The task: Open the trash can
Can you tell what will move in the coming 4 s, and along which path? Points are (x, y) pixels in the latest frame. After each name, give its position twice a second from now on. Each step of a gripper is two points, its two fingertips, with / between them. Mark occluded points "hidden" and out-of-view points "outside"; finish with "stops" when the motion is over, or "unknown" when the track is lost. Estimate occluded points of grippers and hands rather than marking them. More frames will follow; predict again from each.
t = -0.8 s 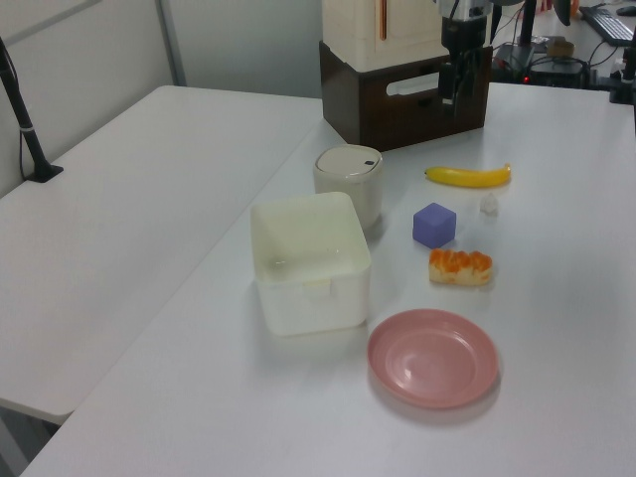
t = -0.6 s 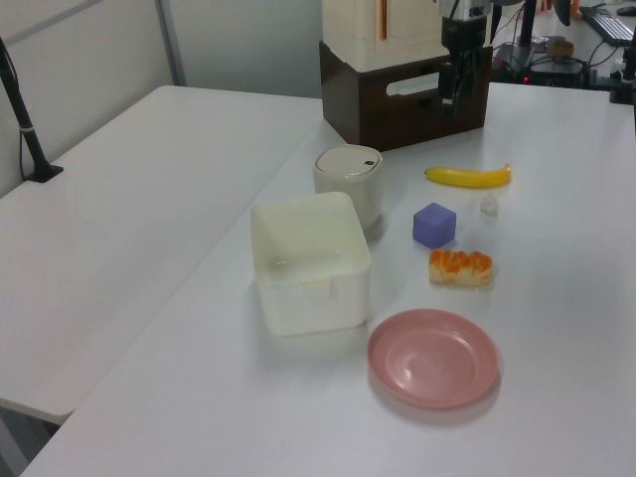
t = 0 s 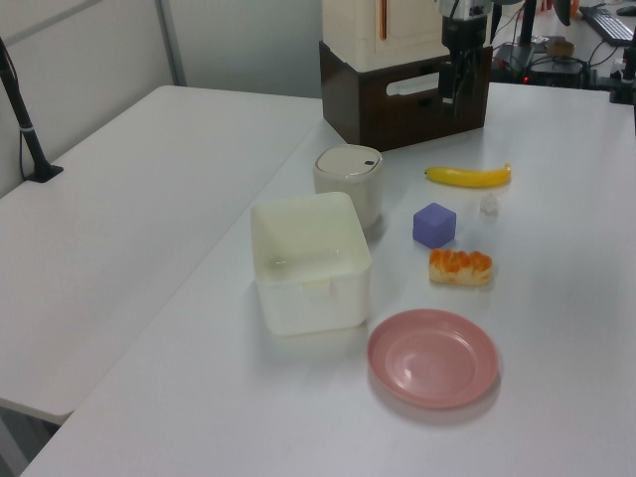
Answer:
beige trash can lid: (348, 160) (348, 160) (348, 160) (348, 160) (348, 160) (348, 160) (348, 161) (345, 157) (334, 143)
gripper: (467, 93)/(449, 112) (467, 93)/(449, 112) (467, 94)/(450, 112) (445, 106)/(439, 113) (394, 121)/(389, 125) (359, 155)/(356, 157) (356, 159)/(356, 159) (356, 158)/(356, 158) (401, 124)/(398, 128)

